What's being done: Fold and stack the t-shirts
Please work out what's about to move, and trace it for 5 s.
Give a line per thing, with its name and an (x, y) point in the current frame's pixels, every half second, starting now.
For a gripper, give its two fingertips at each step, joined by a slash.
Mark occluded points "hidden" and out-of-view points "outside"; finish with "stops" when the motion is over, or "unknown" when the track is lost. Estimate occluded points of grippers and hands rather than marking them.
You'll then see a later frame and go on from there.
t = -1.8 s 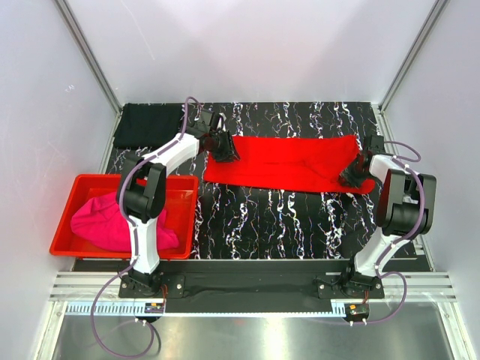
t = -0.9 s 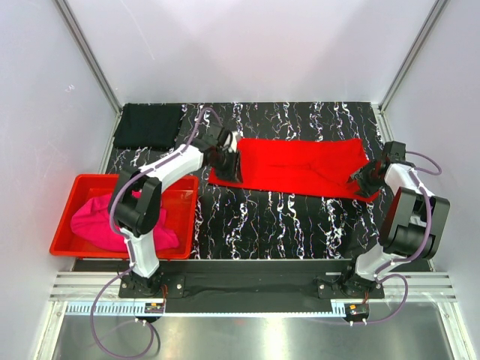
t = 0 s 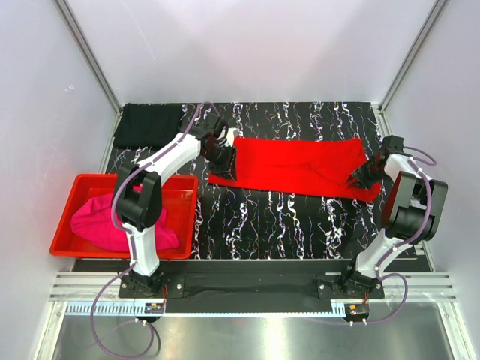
red t-shirt: (295, 168) (295, 168) (295, 168) (295, 168) (295, 168) (295, 168) (295, 168) (295, 168) (295, 168) (294, 162) (292, 153)
robot's left gripper: (231, 180)/(236, 180) (230, 181)/(236, 181) (231, 181)/(236, 181) (231, 181)/(236, 181) (228, 180)/(233, 180) (227, 182)/(231, 182) (226, 183)/(231, 182) (225, 182)/(230, 182) (218, 175)/(228, 174) (211, 164)/(223, 165) (233, 155)/(248, 159)
robot's right gripper: (347, 181)/(350, 185) (345, 184)/(349, 189) (345, 187)/(346, 189) (348, 172)/(348, 172) (339, 153)/(339, 153) (331, 144)/(332, 145) (324, 143)/(324, 144) (323, 140)/(328, 148) (335, 150)/(349, 170) (335, 162)/(349, 179) (326, 128)/(343, 140)

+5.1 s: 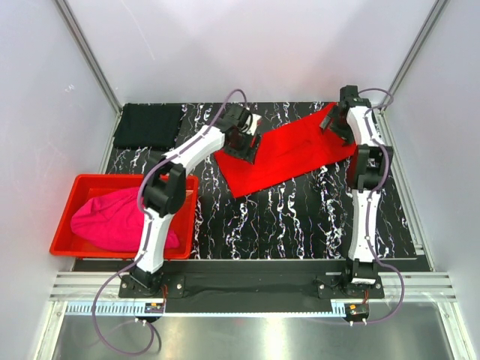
red t-shirt: (292, 151) (292, 151) (291, 159) (301, 175) (294, 174) (281, 173) stops
robot's left gripper: (239, 158)/(253, 163) (232, 166)/(246, 171) (243, 188)/(257, 191) (271, 194)/(284, 197) (236, 166)/(250, 166) (232, 170)/(246, 170) (232, 185)/(246, 183) (228, 202)/(241, 200) (227, 217)/(241, 213) (230, 224)/(243, 220) (231, 229)/(242, 224)
robot's right gripper: (324, 133)/(342, 145) (333, 127)/(354, 140) (329, 142)/(351, 155) (325, 138)/(346, 147) (301, 137)/(321, 140) (277, 127)/(298, 131) (299, 135)/(319, 144) (295, 184)/(312, 193) (290, 211)/(305, 221) (287, 233)/(301, 242) (289, 237)/(299, 244)

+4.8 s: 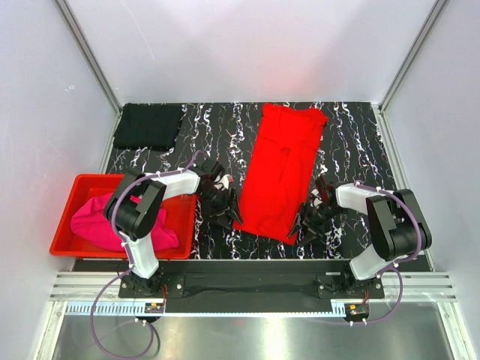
red t-shirt: (281, 173) (281, 173) (280, 175) (283, 162) (285, 154) stops
robot's left gripper: (231, 228)/(242, 224) (234, 228)/(240, 225) (238, 229)/(238, 229) (246, 192)/(246, 192) (258, 163)/(258, 163) (255, 151)/(255, 151) (258, 154)/(258, 154) (252, 143)/(260, 139) (233, 162)/(242, 160) (251, 173)/(256, 172) (244, 179)/(251, 178)
robot's right gripper: (288, 237)/(299, 245) (289, 237)/(297, 242) (292, 238)/(292, 238) (301, 210)/(301, 210) (309, 175)/(309, 175) (308, 167)/(308, 167) (307, 169)/(307, 169) (313, 154)/(320, 160) (298, 152)/(302, 154) (302, 164)/(303, 165) (305, 150)/(312, 154)

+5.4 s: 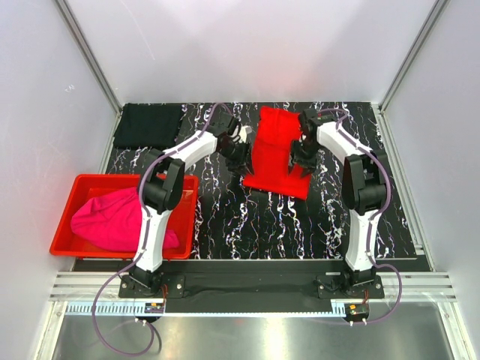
red t-shirt: (285, 152) (284, 155) (281, 178) stops
robot's left gripper: (247, 175)/(254, 175) (246, 183)/(253, 183) (245, 216)/(252, 216) (241, 192)/(249, 194) (252, 155)/(258, 154) (243, 168)/(253, 165) (237, 218)/(248, 216) (236, 220)/(248, 216) (235, 222)/(249, 217) (238, 225)/(251, 220) (243, 226)/(254, 220)
robot's right gripper: (289, 175)/(301, 178) (289, 192)/(302, 194) (293, 214)/(309, 217) (305, 181)/(322, 189) (309, 140)/(317, 145) (305, 163)/(322, 172) (300, 220)/(317, 234) (307, 220)/(320, 234) (309, 220)/(315, 229) (310, 224)/(311, 225) (311, 223)/(312, 224)

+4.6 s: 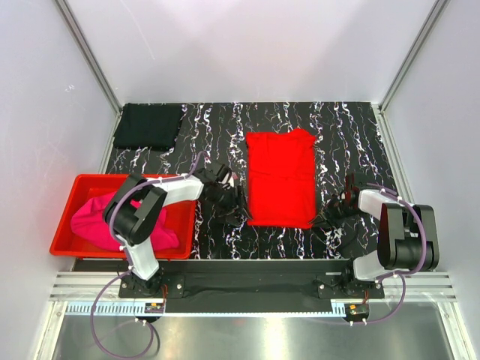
red t-shirt: (281, 179) (281, 179) (281, 179) (282, 179) (279, 182) (281, 174) (281, 167) (281, 161) (282, 155) (285, 150) (283, 155)
robot's left gripper: (239, 225)/(252, 220) (243, 226)/(254, 220) (248, 228)/(258, 222) (251, 223)/(251, 223) (241, 223)/(241, 223) (250, 178)/(250, 178) (252, 160)/(252, 160) (252, 136)/(253, 136) (257, 127)/(259, 126) (243, 127)/(253, 122) (266, 144)/(270, 142)
robot's right gripper: (310, 224)/(311, 225) (311, 223)/(312, 224) (312, 222)/(313, 223) (313, 221)/(313, 222) (309, 226)/(310, 227) (310, 181)/(311, 182) (312, 158)/(312, 159) (308, 145)/(309, 146) (310, 140)/(311, 141) (317, 127)/(327, 137) (309, 139)/(312, 142)

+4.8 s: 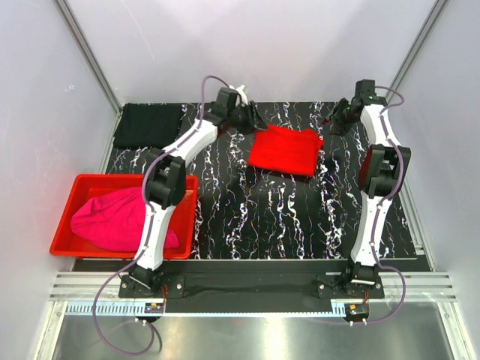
red t-shirt: (285, 150) (279, 166) (272, 181) (265, 190) (265, 189) (266, 184) stops
robot's left gripper: (261, 130)/(267, 128) (257, 158)/(259, 157) (244, 199)/(247, 199) (252, 171)/(257, 170) (239, 169)/(244, 168) (237, 165)/(244, 163) (226, 156)/(240, 154) (227, 169)/(243, 167) (221, 167)/(236, 163) (199, 155)/(215, 146) (182, 166)/(196, 153)
robot's right gripper: (320, 124)/(328, 133) (296, 161)/(297, 162) (292, 185)/(299, 191) (296, 170)/(298, 171) (289, 170)/(290, 171) (292, 161)/(294, 163) (296, 152)/(308, 161) (290, 159)/(305, 168) (279, 161)/(298, 170) (240, 196)/(259, 181) (241, 208)/(250, 190)

